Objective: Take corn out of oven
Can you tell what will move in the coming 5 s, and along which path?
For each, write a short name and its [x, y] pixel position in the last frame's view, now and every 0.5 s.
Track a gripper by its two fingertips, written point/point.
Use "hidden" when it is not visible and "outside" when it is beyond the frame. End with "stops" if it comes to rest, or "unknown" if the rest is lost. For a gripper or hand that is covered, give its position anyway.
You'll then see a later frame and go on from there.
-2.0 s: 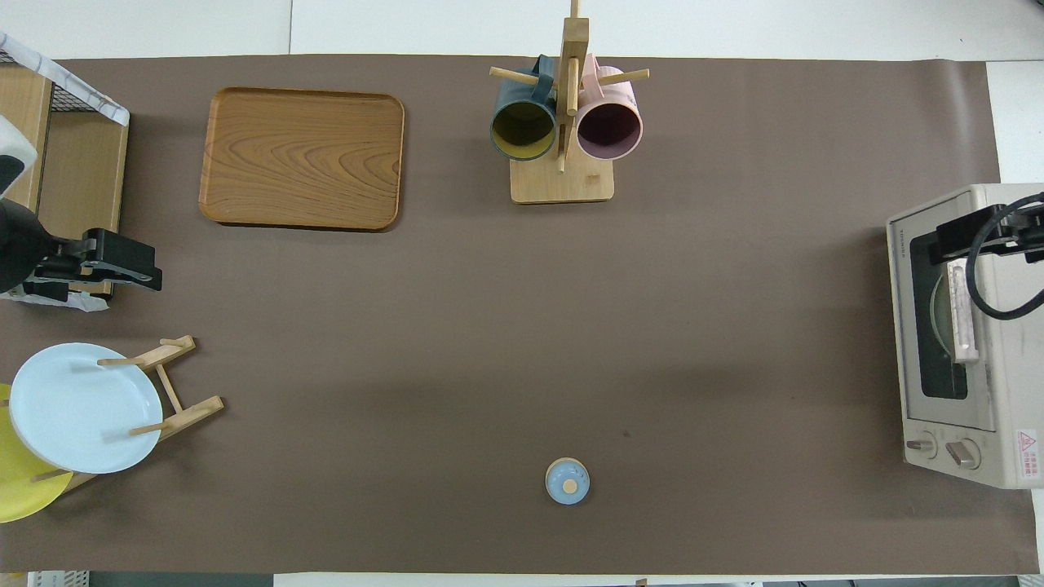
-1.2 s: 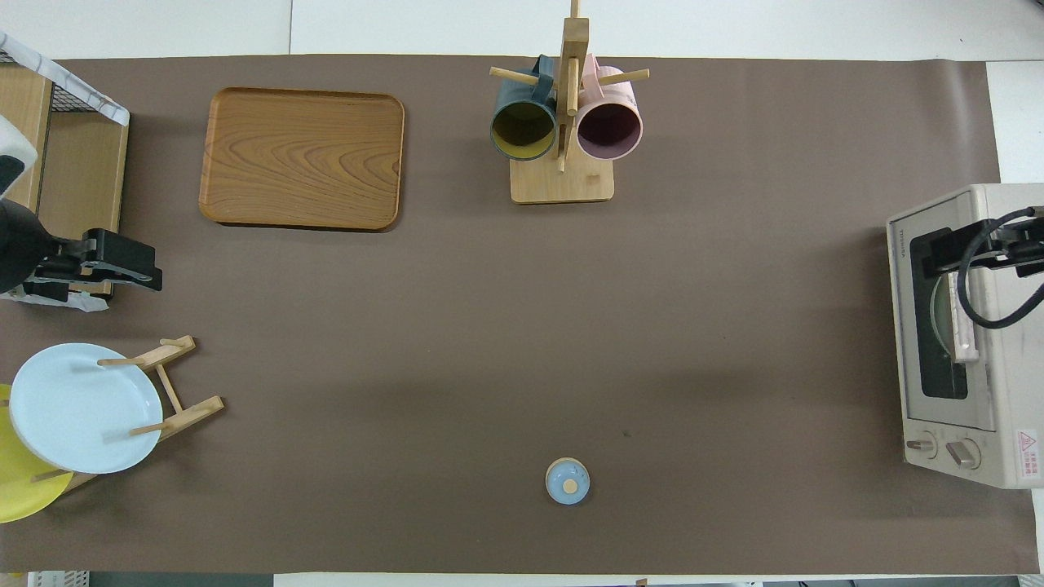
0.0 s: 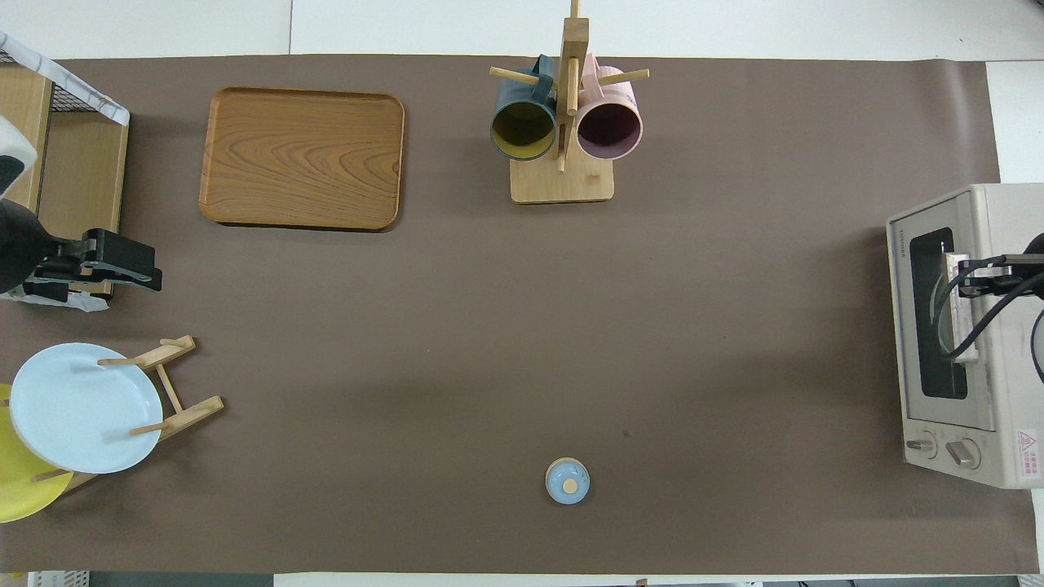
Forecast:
toaster oven door: [941, 310] [941, 310] [939, 310] [920, 313] [896, 315] [869, 316] [849, 318] stops
robot's left gripper: [147, 276]/[57, 288] [149, 264]/[58, 275] [151, 265]/[61, 276] [150, 263]/[60, 274] [153, 262]/[63, 273] [153, 255]/[63, 266] [153, 255]/[63, 265] [154, 255]/[64, 265] [155, 255]/[65, 266] [156, 253]/[67, 264] [168, 255]/[78, 263]
robot's right gripper: [973, 290]/[972, 290] [961, 300]/[960, 300] [957, 305]/[956, 305] [918, 305]/[917, 305] [871, 306]/[871, 306] [808, 302]/[808, 302] [789, 304]/[789, 304] [783, 304]/[783, 304] [767, 290]/[766, 290] [839, 289]/[791, 293] [883, 302]/[850, 305]

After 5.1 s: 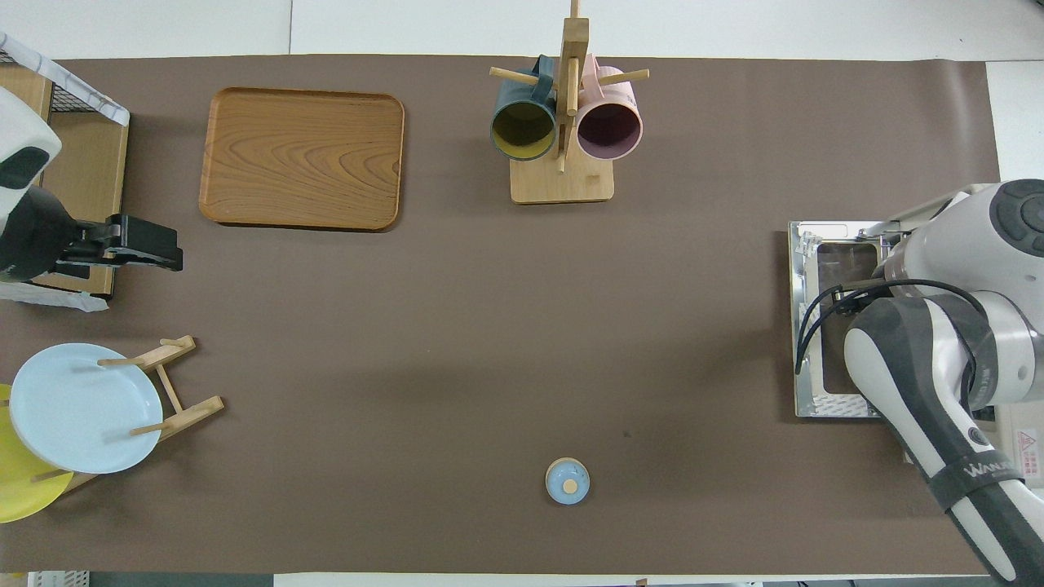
light green plate: hidden [946, 315] [933, 308] [932, 308] [930, 305] hidden [749, 298] [642, 309] [593, 321] [553, 346] [551, 347]
yellow corn cob: hidden hidden [920, 310] [919, 310] [915, 307] hidden [756, 302] [647, 308] [605, 322] [569, 351] hidden
robot's left gripper: [168, 255]/[79, 264] [171, 256]/[82, 265] [173, 257]/[84, 266] [174, 257]/[85, 265] [176, 256]/[88, 265] [177, 256]/[89, 264] [177, 255]/[89, 264] [185, 258]/[99, 266] [240, 270]/[156, 271] [253, 266]/[171, 267] [272, 265]/[191, 264]
robot's right gripper: [881, 304]/[849, 307] [879, 313]/[853, 316] [892, 317]/[869, 320] [882, 320]/[863, 323] [861, 321]/[860, 321] [793, 314]/[791, 315] [693, 316]/[691, 317] [580, 317]/[578, 317] [527, 335]/[526, 335] [498, 355]/[492, 355] [547, 324]/[517, 326]

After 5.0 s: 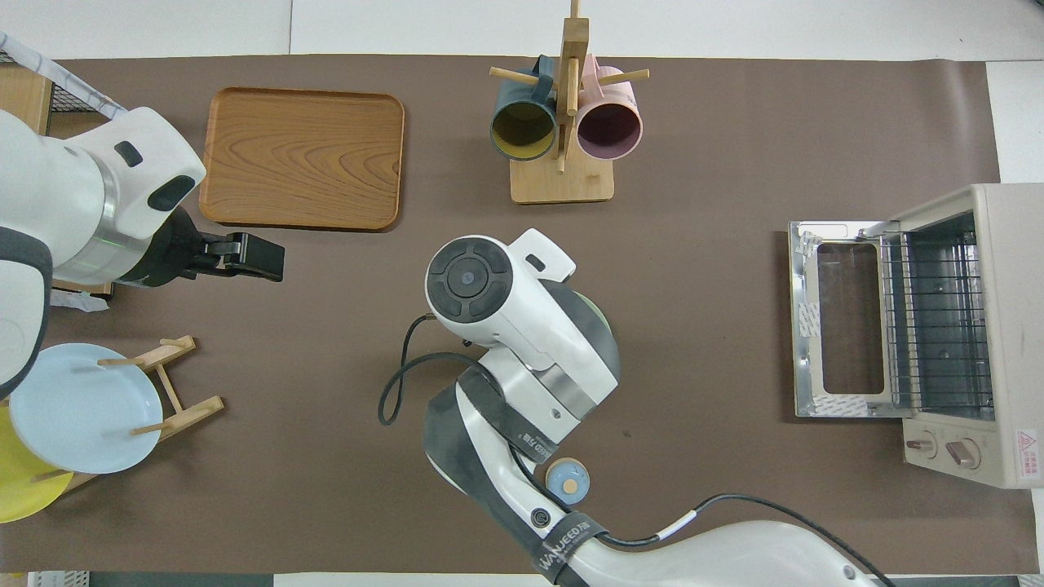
toaster oven door: [845, 320] [845, 320] [845, 320] [845, 320] [845, 320] [845, 320] [850, 319] [889, 315] [941, 310] stops
yellow corn cob: hidden [542, 355] [543, 355] [551, 354] [547, 355] [553, 354] [552, 355] [549, 353] [479, 286] [393, 207] [347, 157]
robot's left gripper: [272, 265]/[191, 264] [292, 264]/[212, 261] [432, 283]/[358, 276] [528, 320]/[464, 314] [564, 333]/[506, 329] [569, 337]/[511, 336] [568, 332]/[513, 340] [556, 329]/[523, 334] [506, 257]/[470, 267] [372, 168]/[335, 173] [351, 124]/[318, 128]
robot's right gripper: [538, 325]/[508, 327] [696, 319]/[667, 318] [747, 312]/[747, 312] [762, 317]/[761, 317] [782, 318]/[781, 318] [784, 320]/[783, 320] [797, 319]/[795, 319] [873, 313]/[869, 314] [961, 313]/[950, 315] [962, 317]/[943, 320] [973, 297]/[940, 301]

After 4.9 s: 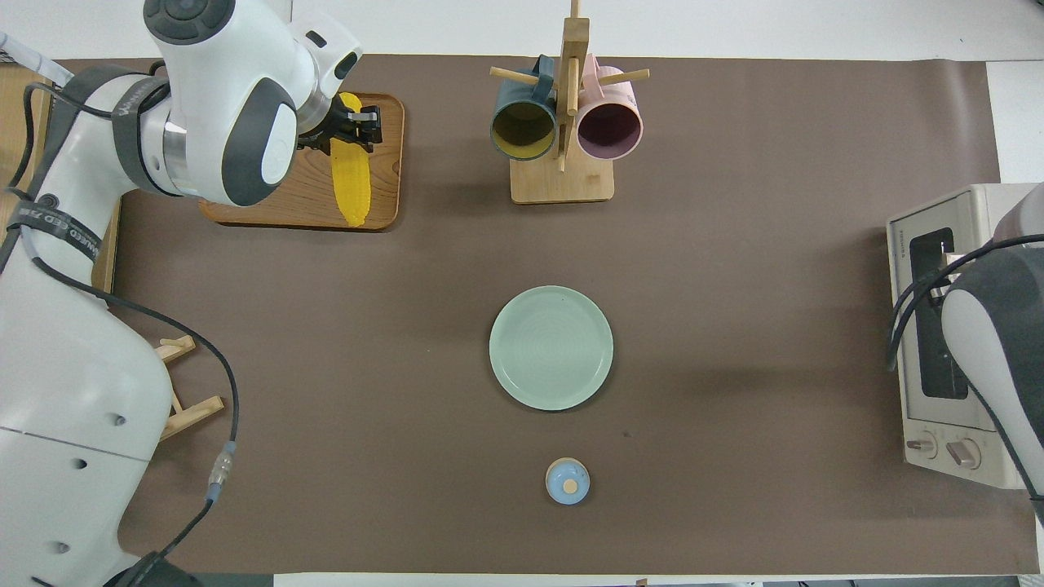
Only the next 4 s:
yellow corn cob: [349, 160] [339, 148] [336, 139] [330, 133] [333, 142] stops
robot's left gripper: [359, 131]/[324, 134] [343, 116]/[310, 119] [348, 119]/[316, 121] [343, 111]/[311, 114] [341, 108]/[284, 113] [273, 115]/[201, 122] [199, 198]/[110, 207] [154, 306]/[57, 320] [148, 301]/[50, 315]
robot's right gripper: [980, 301]/[946, 306] [953, 287]/[922, 291] [967, 263]/[932, 267] [1017, 245]/[924, 254] [1012, 256]/[918, 267] [1042, 267]/[947, 275] outside/[961, 270] stops

